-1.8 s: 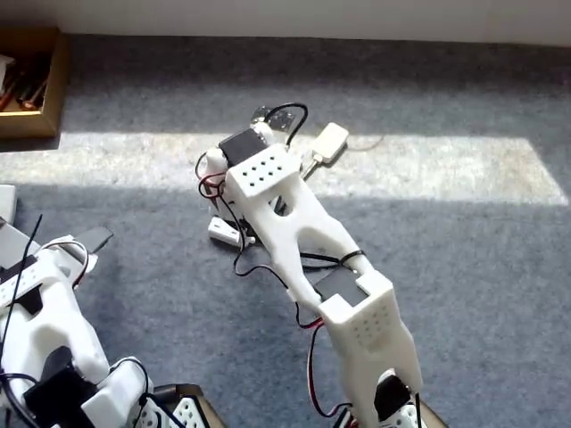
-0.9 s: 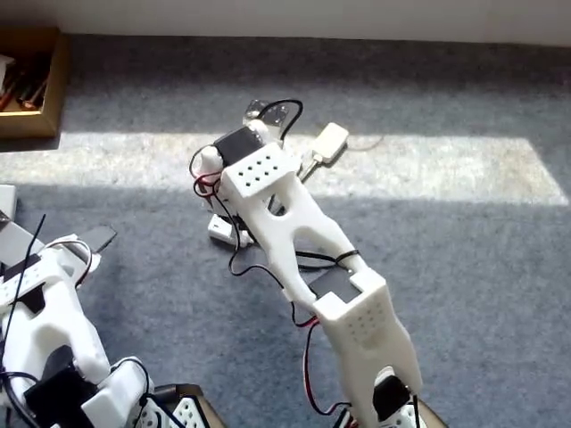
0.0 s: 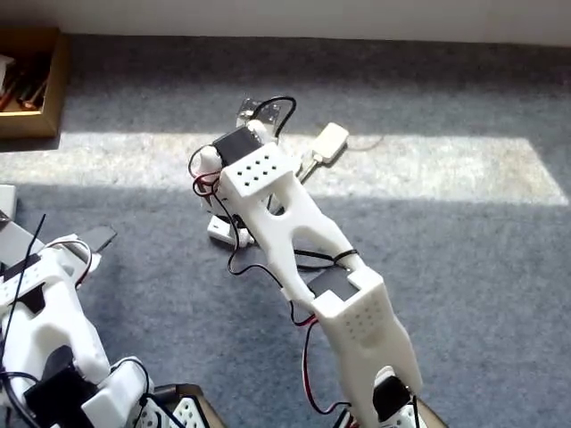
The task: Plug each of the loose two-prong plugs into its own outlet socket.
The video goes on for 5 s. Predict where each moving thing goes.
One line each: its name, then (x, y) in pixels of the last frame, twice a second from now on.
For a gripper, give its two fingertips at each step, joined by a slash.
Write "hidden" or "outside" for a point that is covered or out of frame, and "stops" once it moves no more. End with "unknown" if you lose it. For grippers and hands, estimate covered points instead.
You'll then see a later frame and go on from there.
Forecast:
white outlet socket with black cord: (229, 230) (229, 228) (230, 226) (230, 226) (230, 226) (230, 226) (230, 226) (230, 226) (221, 217) (205, 200) (189, 184)
left gripper: (57, 272)/(115, 232) (57, 272)/(115, 232) (58, 272)/(116, 232) (59, 272)/(117, 233) (59, 272)/(117, 232) (61, 269)/(121, 231) (76, 238)/(148, 219) (115, 209)/(172, 233) (148, 196)/(181, 236) (169, 185)/(188, 217) (189, 173)/(195, 198)
right gripper: (232, 219)/(247, 221) (232, 216)/(247, 218) (234, 214)/(250, 216) (236, 217)/(251, 219) (234, 218)/(254, 220) (233, 201)/(264, 204) (351, 175)/(382, 178) (424, 240)/(446, 241) (419, 289)/(438, 289) stops

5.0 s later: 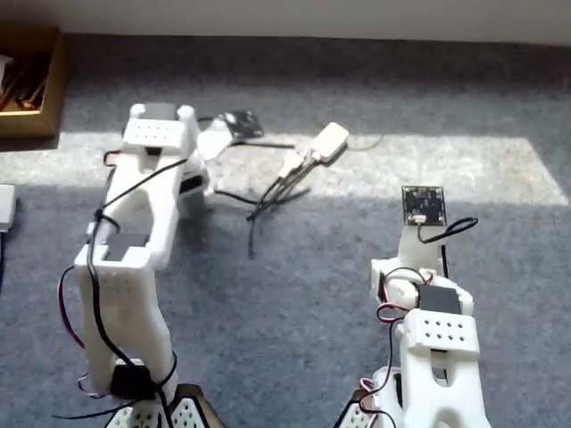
white outlet socket with black cord: (189, 184) hidden hidden hidden (27, 291) stops
white outlet socket with black cord: (329, 144) (329, 144) (329, 144) (329, 144) (329, 144) (329, 144) (329, 144) (329, 144) (330, 155) (277, 255) (248, 297)
left gripper: (189, 173)/(195, 198) outside (0, 287)/(35, 277) (26, 219)/(81, 228) (182, 154)/(234, 176) (273, 148)/(315, 179) (268, 165)/(302, 200) (265, 193)/(277, 211) (262, 198)/(268, 206) (179, 281)/(182, 291) (136, 314)/(143, 337)
right gripper: (417, 287)/(436, 287) (416, 288)/(436, 288) (416, 289)/(435, 289) (416, 289)/(435, 289) (416, 289)/(435, 289) (416, 289)/(435, 289) (416, 289)/(435, 289) (416, 289)/(435, 289) (407, 287)/(426, 287) stops

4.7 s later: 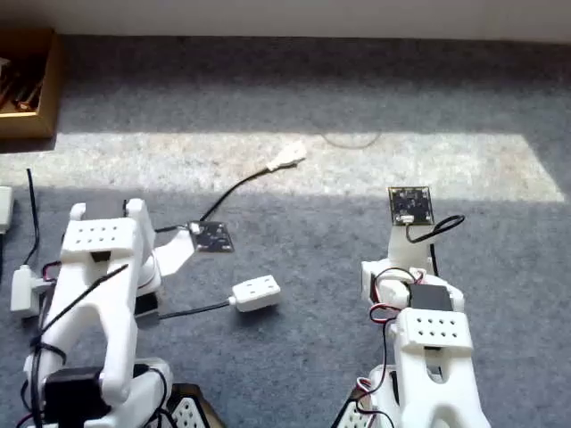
white two-prong plug with black cord: (50, 283) hidden hidden hidden (36, 288) hidden hidden hidden hidden hidden hidden
white outlet socket with black cord: (255, 294) (244, 299) stops
white two-prong plug with black cord: (287, 156) (287, 156) (287, 156) hidden (287, 156) (291, 168) (297, 188) (303, 209) (312, 255) (315, 274) (315, 274)
left gripper: (145, 314)/(148, 325) (130, 314)/(139, 345) (85, 299)/(122, 333) (90, 288)/(140, 297) (46, 293)/(85, 291) (20, 295)/(50, 292) (25, 289)/(63, 283) (31, 284)/(76, 275) (46, 285)/(97, 279) (52, 285)/(106, 281) (49, 283)/(102, 273)
right gripper: (407, 287)/(426, 287) (404, 289)/(424, 289) (386, 290)/(409, 288) (303, 238)/(333, 240) (245, 218)/(280, 221) (248, 221)/(277, 222) (279, 226)/(298, 223) (310, 231)/(319, 224) (332, 291)/(347, 277) (333, 305)/(354, 288) (317, 291)/(341, 277)

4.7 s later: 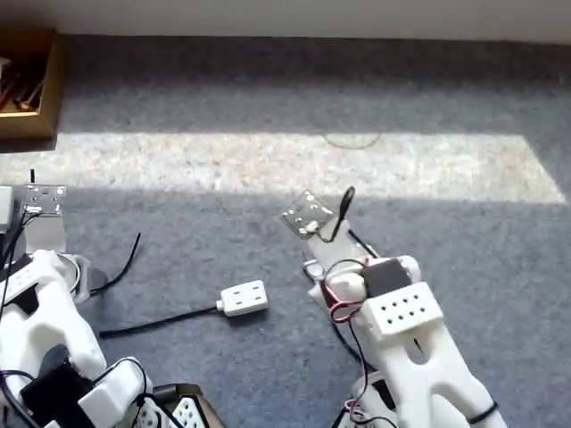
white two-prong plug with black cord: (315, 274) (315, 274) hidden hidden hidden hidden hidden hidden hidden (191, 230) (227, 219)
left gripper: (52, 285)/(107, 281) (46, 281)/(98, 268) (45, 281)/(96, 268) (45, 281)/(94, 268) (45, 281)/(94, 268) (45, 281)/(94, 268) (44, 281)/(93, 269) (43, 282)/(91, 270) (51, 242)/(121, 236) (60, 213)/(150, 213) (74, 229)/(178, 228)
right gripper: (328, 298)/(351, 282) (310, 287)/(335, 274) (312, 289)/(337, 277) (315, 289)/(338, 280) (320, 289)/(337, 282) (320, 294)/(335, 287) (318, 298)/(333, 291) (317, 299)/(332, 292) (247, 271)/(261, 261) (199, 246)/(211, 233) (227, 235)/(239, 224)

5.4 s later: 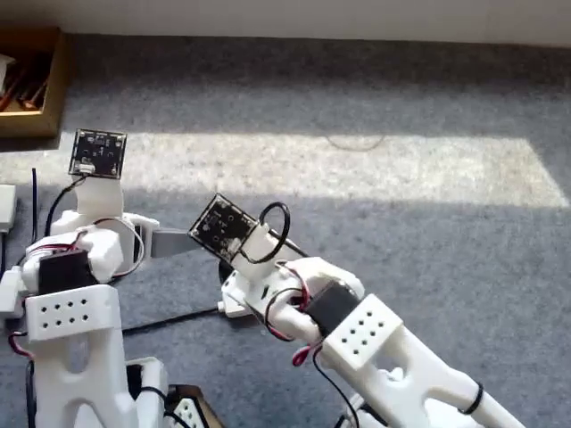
white two-prong plug with black cord: hidden hidden (241, 250) (275, 295) hidden (253, 285) (253, 286) (251, 286) (256, 283) (259, 285) (259, 289)
left gripper: (103, 236)/(203, 239) (116, 243)/(212, 251) (138, 257)/(233, 267) (89, 259)/(179, 236) (89, 281)/(171, 245) (90, 296)/(167, 259) (92, 299)/(169, 267) (96, 300)/(175, 272) stops
right gripper: (222, 260)/(233, 248) (218, 278)/(227, 265) (243, 259)/(253, 246) (281, 300)/(292, 287) (256, 287)/(264, 274) (252, 286)/(252, 271) (254, 286)/(249, 271) (252, 285)/(246, 271) (257, 283)/(251, 268) (260, 285)/(254, 271) (260, 291)/(254, 277)

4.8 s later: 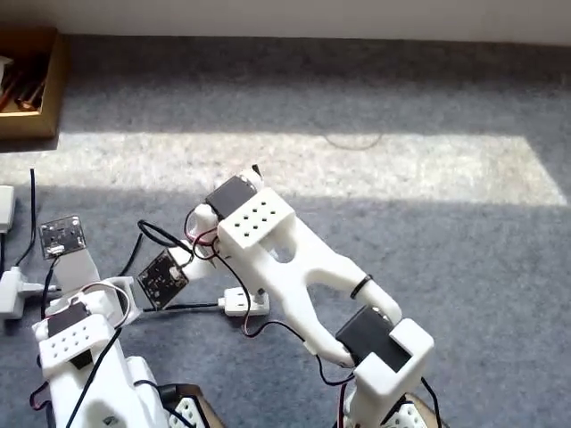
white outlet socket with black cord: (245, 302) (243, 302) (239, 292) (241, 276) (243, 270) (243, 270) (243, 270) (246, 248) (97, 188) (32, 212) hidden
white two-prong plug with black cord: (259, 289) (259, 290) (259, 276) (261, 257) (262, 251) (262, 251) (262, 252) (262, 227) (99, 167) hidden hidden
left gripper: (96, 300)/(177, 273) (96, 300)/(177, 273) (100, 300)/(181, 277) (103, 300)/(186, 281) (133, 267)/(216, 292) (196, 262)/(234, 318) (227, 259)/(237, 307) (234, 237)/(237, 269) (78, 189)/(92, 213) (22, 217)/(45, 236) (32, 234)/(73, 237)
right gripper: (259, 289)/(252, 275) (261, 294)/(255, 280) (257, 287)/(258, 264) (242, 231)/(266, 179) (350, 221)/(384, 194) (418, 299)/(449, 294) (419, 303)/(452, 293) (412, 305)/(444, 293) (410, 305)/(443, 293) (409, 303)/(439, 293) (402, 294)/(418, 289)

